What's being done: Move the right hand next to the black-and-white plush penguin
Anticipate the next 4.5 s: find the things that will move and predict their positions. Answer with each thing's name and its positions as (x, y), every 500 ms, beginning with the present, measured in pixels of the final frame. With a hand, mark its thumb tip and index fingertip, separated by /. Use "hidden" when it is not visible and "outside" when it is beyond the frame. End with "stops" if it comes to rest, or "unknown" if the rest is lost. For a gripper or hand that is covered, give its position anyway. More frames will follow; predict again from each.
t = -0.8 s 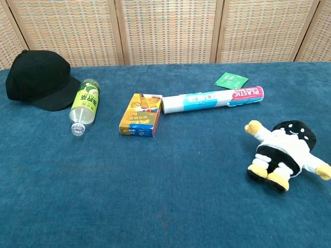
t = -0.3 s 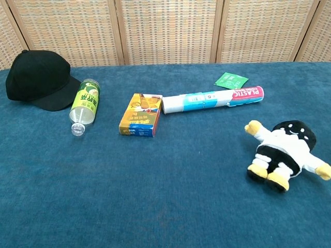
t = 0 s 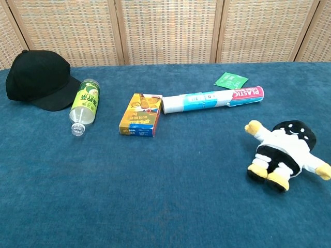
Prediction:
right robot hand: outside outside outside outside outside outside (330, 180)/(328, 151) (330, 182)/(327, 155) (326, 179)/(326, 161) (323, 174)/(326, 162)

